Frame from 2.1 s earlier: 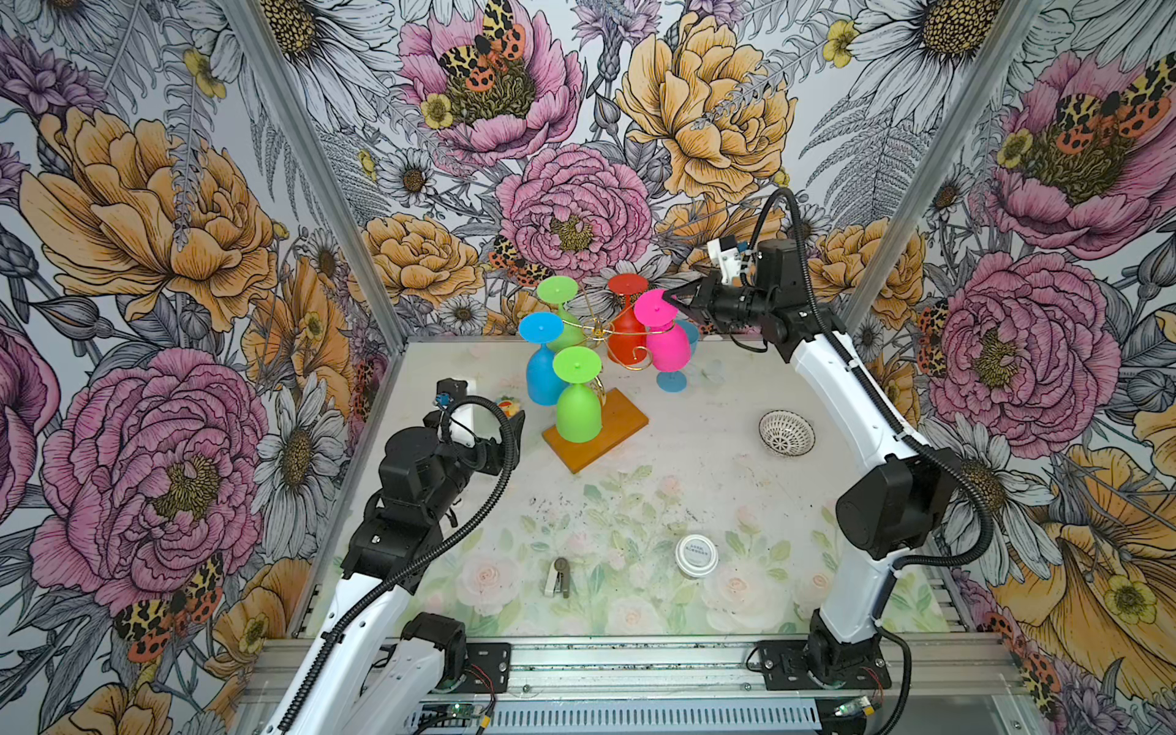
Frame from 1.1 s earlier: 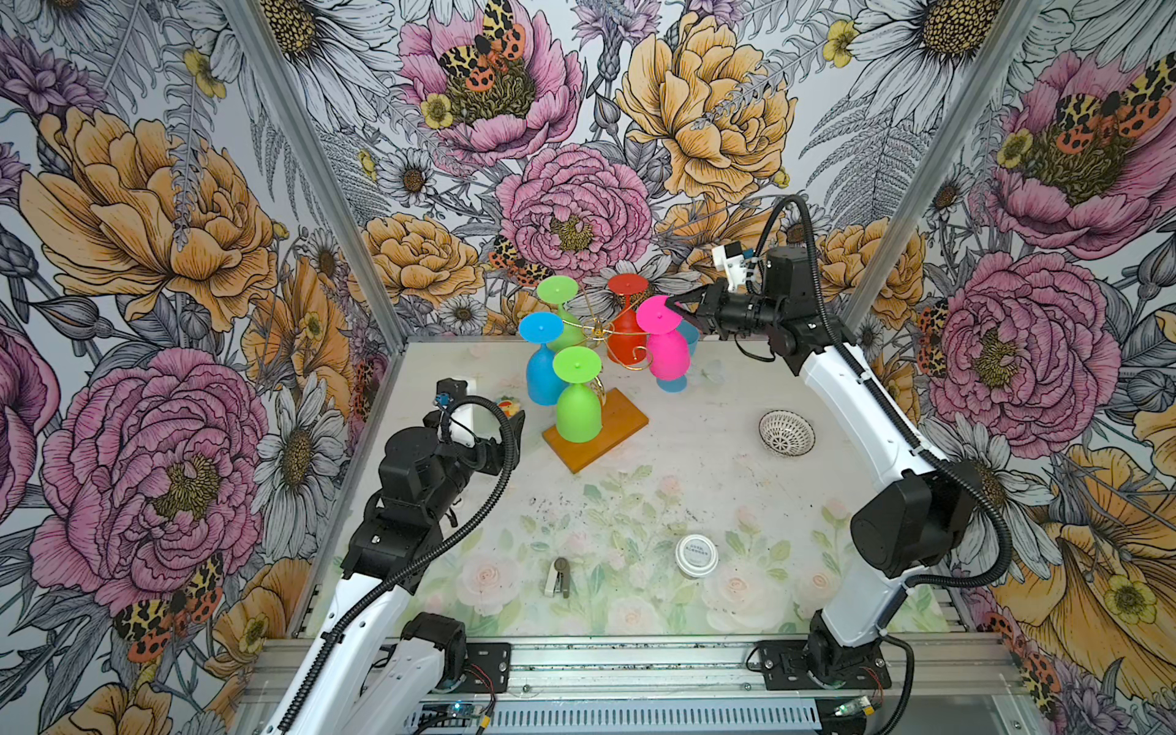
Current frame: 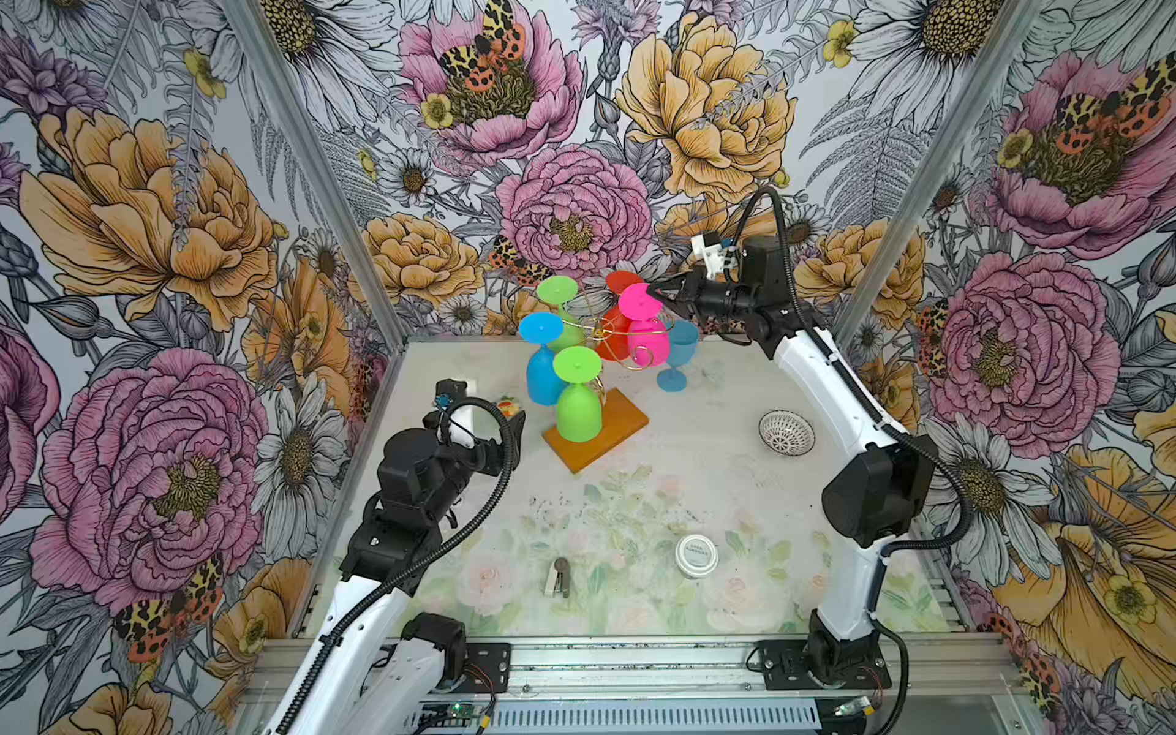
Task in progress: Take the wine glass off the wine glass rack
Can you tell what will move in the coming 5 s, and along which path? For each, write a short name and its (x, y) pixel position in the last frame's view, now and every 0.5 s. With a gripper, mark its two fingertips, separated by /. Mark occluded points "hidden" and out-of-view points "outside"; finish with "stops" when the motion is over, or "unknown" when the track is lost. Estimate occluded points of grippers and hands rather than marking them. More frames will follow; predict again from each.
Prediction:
pink wine glass: (647, 327) (653, 325) (671, 325) (708, 338) (696, 364) (677, 393) (659, 417) (649, 429) stops
robot's left gripper: (472, 404)/(523, 415) (472, 404)/(523, 415) (474, 407)/(525, 417) (476, 409)/(526, 420) (510, 410)/(550, 425) (561, 438)/(584, 460) (598, 439)/(610, 455) (620, 447)/(627, 457) (634, 449)/(638, 454) stops
robot's right gripper: (649, 289)/(649, 290) (659, 286)/(659, 286) (678, 286)/(678, 286) (712, 302)/(712, 302) (714, 346)/(715, 346) (681, 387)/(681, 387) (657, 415)/(657, 414) (649, 426)/(650, 425) (649, 428)/(649, 427) (648, 429)/(649, 428) (662, 420)/(669, 410)

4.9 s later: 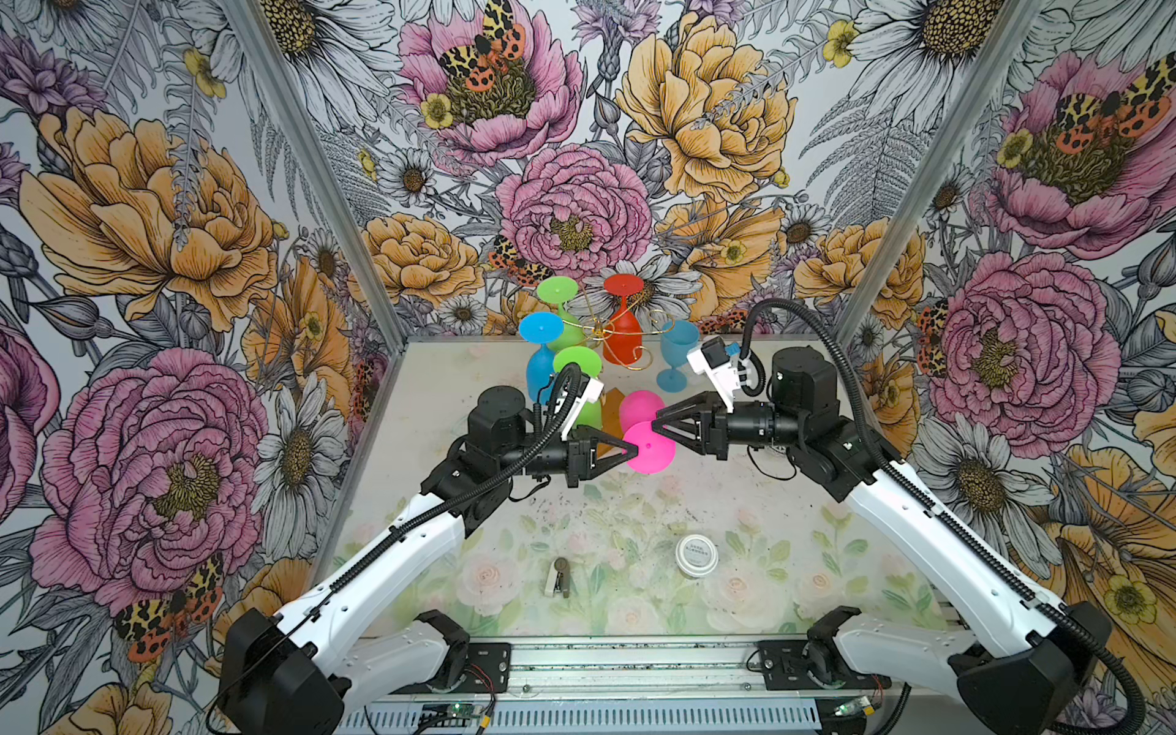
pink wine glass: (647, 432) (651, 434) (652, 439) (649, 448) (649, 454) (641, 441) (641, 437) (641, 435) (649, 431) (657, 426) (673, 419)
robot's left gripper: (637, 451)/(637, 451) (648, 464)/(649, 465) (649, 492)/(650, 494) (642, 507)/(643, 510) (628, 508)/(627, 510) (616, 492)/(615, 494) (613, 485)/(612, 486) (611, 482)/(611, 483) (610, 481)/(609, 483) (613, 480)/(609, 496) (614, 475)/(617, 510)
robot's right gripper: (653, 424)/(657, 416) (694, 390)/(710, 386) (696, 383)/(719, 386) (683, 376)/(705, 379) (674, 380)/(691, 383) (662, 402)/(677, 404) (661, 406)/(669, 407) (662, 411)/(667, 412) (667, 413)/(668, 413) (676, 410)/(676, 410) (697, 399)/(698, 399)

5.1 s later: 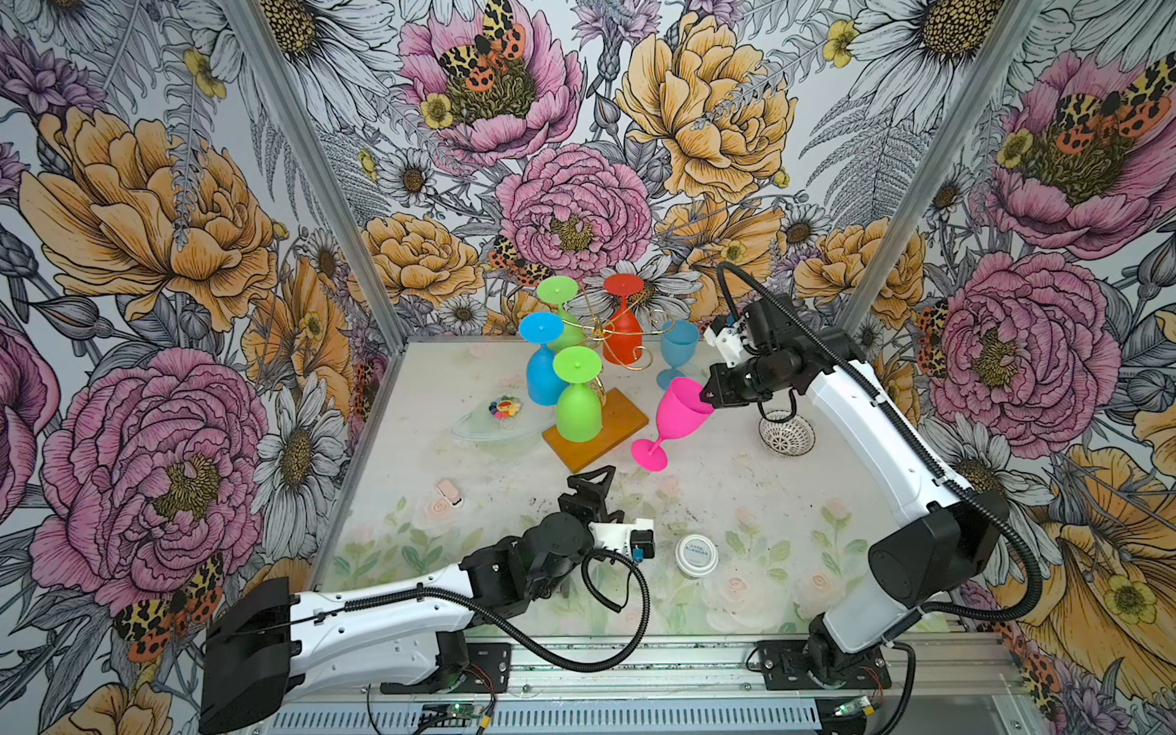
pink wine glass: (678, 417) (702, 401) (717, 375) (722, 362) (722, 355) stops
robot's left gripper: (613, 469)/(620, 511) (588, 430)/(622, 479) (548, 415)/(593, 454) (516, 410)/(564, 433) (482, 402)/(533, 412) (481, 400)/(532, 410) (479, 401)/(531, 412) (479, 401)/(531, 412) (479, 401)/(531, 412) (485, 402)/(535, 414) (488, 389)/(537, 397)
robot's right gripper: (703, 397)/(704, 397) (729, 382)/(730, 382) (745, 358)/(746, 358) (750, 344)/(751, 344) (747, 339)/(748, 339) (744, 339)/(744, 339) (741, 338)/(742, 338) (739, 339)/(740, 339) (733, 335)/(745, 335) (728, 327)/(753, 328) (732, 339)/(764, 340)

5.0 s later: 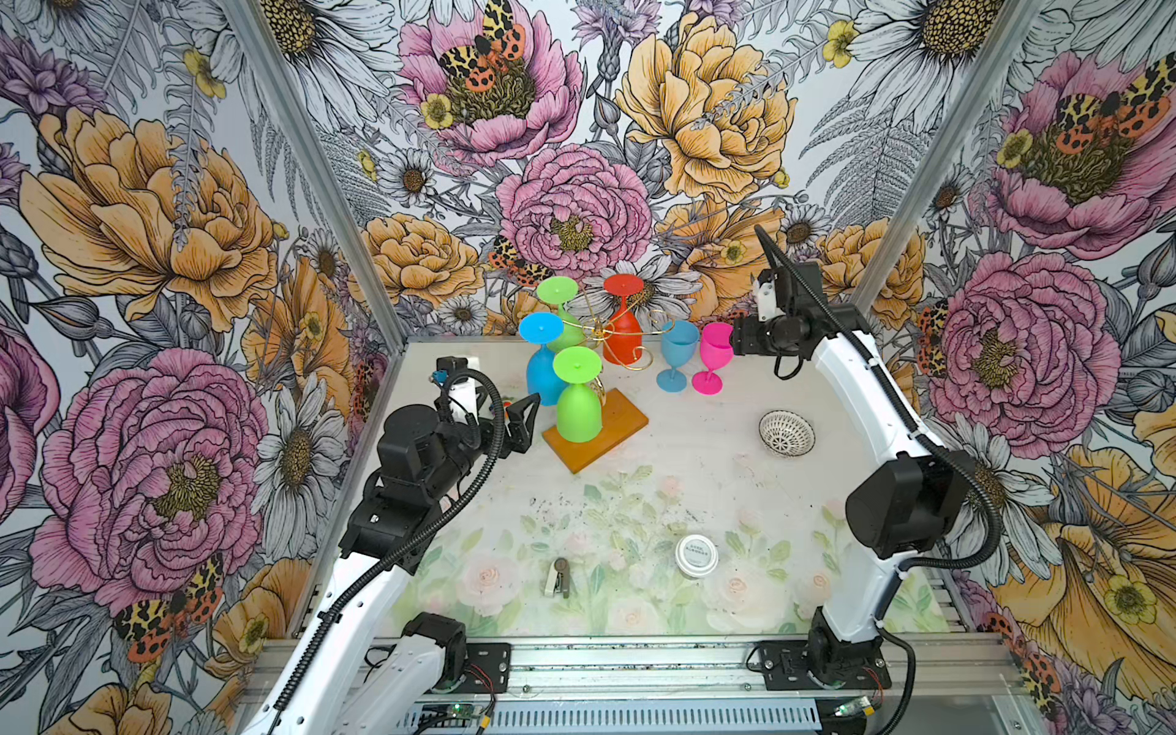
robot's left gripper: (488, 389)/(537, 397) (502, 378)/(538, 374) (535, 377)/(551, 365) (550, 380)/(558, 369) (563, 378)/(568, 369) (568, 378)/(571, 372) (569, 377)/(570, 374) (571, 376)/(572, 375) (566, 372)/(566, 371) (560, 370)/(561, 369) (557, 369)/(557, 367)
robot's right gripper: (732, 339)/(764, 340) (730, 377)/(761, 376) (731, 376)/(762, 374) (732, 378)/(763, 376) (734, 381)/(766, 379) stops

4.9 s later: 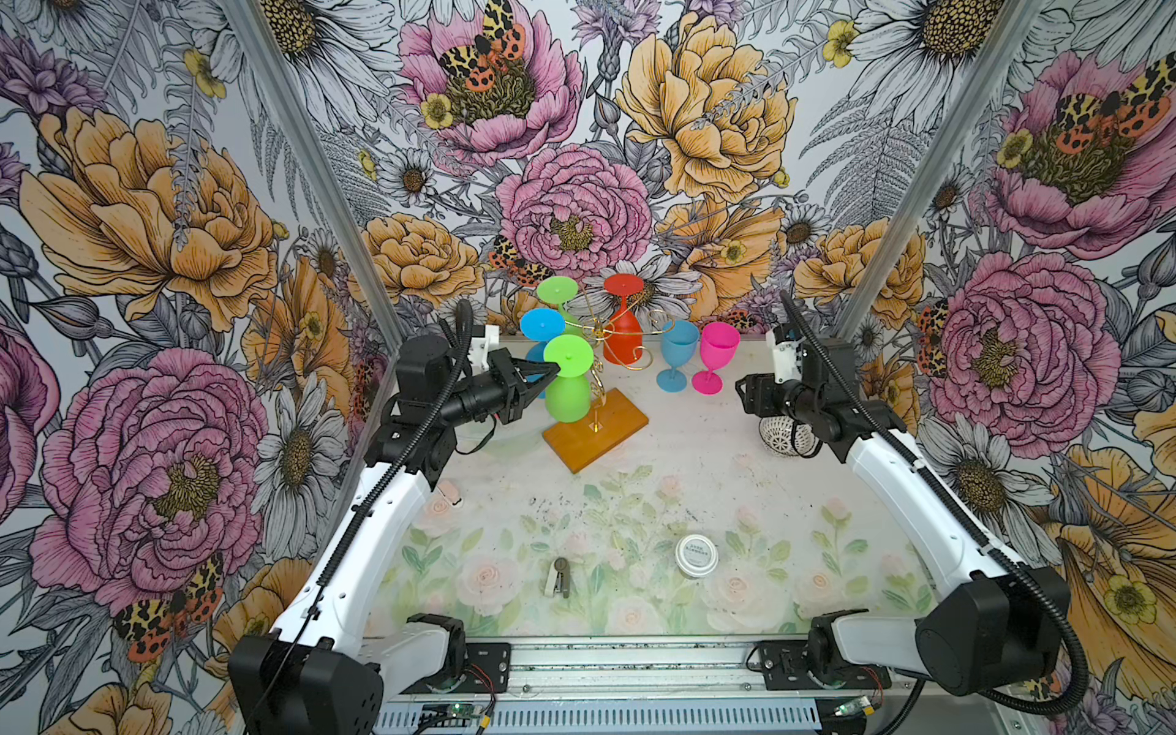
green wine glass: (570, 380) (564, 379) (566, 377) (570, 371) (582, 375) (594, 379) (608, 389) (623, 404) (631, 417) (629, 427) (627, 437)
robot's left gripper: (557, 369)/(558, 368) (553, 367)/(553, 366) (556, 362)/(556, 361) (561, 358)/(561, 356) (573, 353)/(574, 352) (587, 364)/(588, 363) (589, 378)/(589, 376) (610, 411)/(611, 411) (632, 462)/(633, 464) (627, 489)/(628, 491) (613, 494)/(613, 496)
robot's right gripper: (738, 385)/(771, 383) (738, 386)/(770, 384) (738, 390)/(770, 388) (738, 390)/(771, 388) (739, 390)/(771, 388) (741, 389)/(774, 386) (739, 389)/(772, 387) (729, 392)/(760, 391) (727, 386)/(759, 387) (710, 394)/(740, 395) (695, 392)/(722, 392)

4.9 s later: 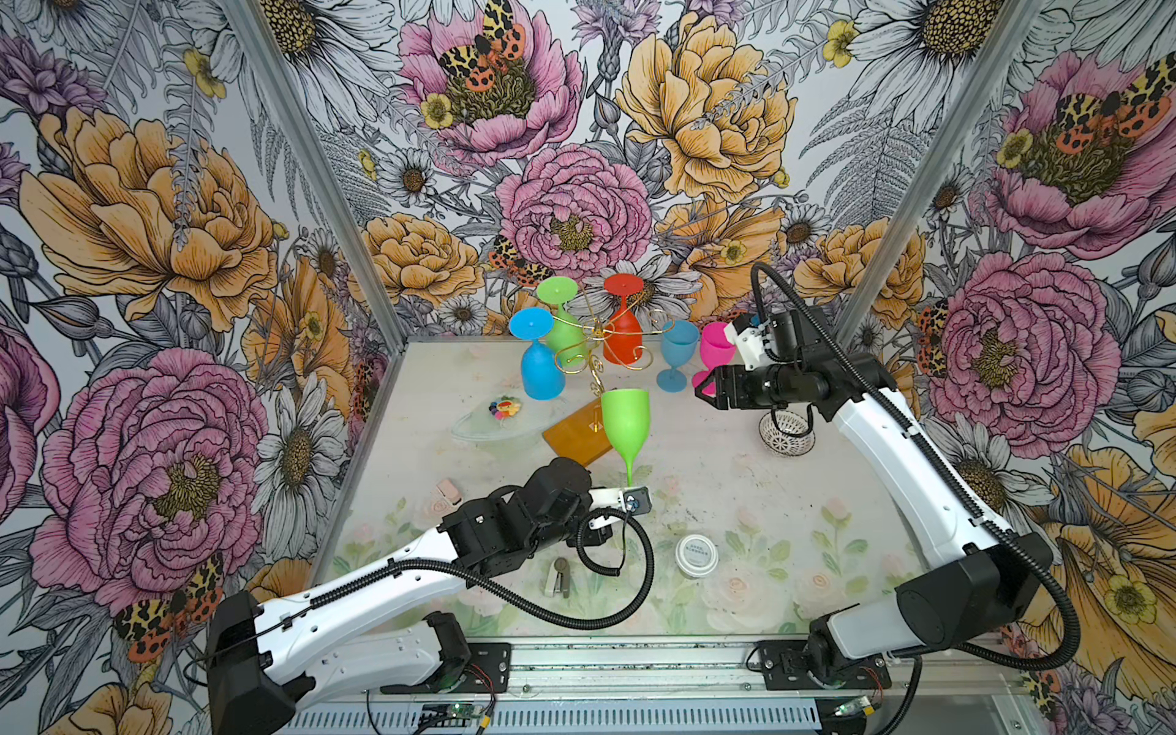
green wine glass: (627, 435) (627, 443) (632, 437) (634, 433) (635, 432) (636, 432) (637, 431) (641, 430) (660, 419) (671, 404) (684, 393)
robot's left gripper: (616, 493)/(616, 495) (605, 495)/(605, 497) (603, 490)/(602, 492) (604, 483)/(604, 485) (604, 482)/(603, 483) (602, 480)/(602, 482) (602, 480)/(600, 483) (607, 478)/(603, 490) (608, 468)/(612, 491) (568, 425)/(595, 451) (520, 411)/(559, 426)
robot's right gripper: (697, 392)/(725, 392) (684, 390)/(710, 390) (666, 393)/(688, 394) (655, 399)/(672, 400) (654, 403)/(664, 405) (656, 404)/(660, 405) (661, 405)/(661, 405) (666, 402)/(667, 402) (684, 393)/(685, 393) (698, 381)/(699, 381) (708, 371)/(709, 371)

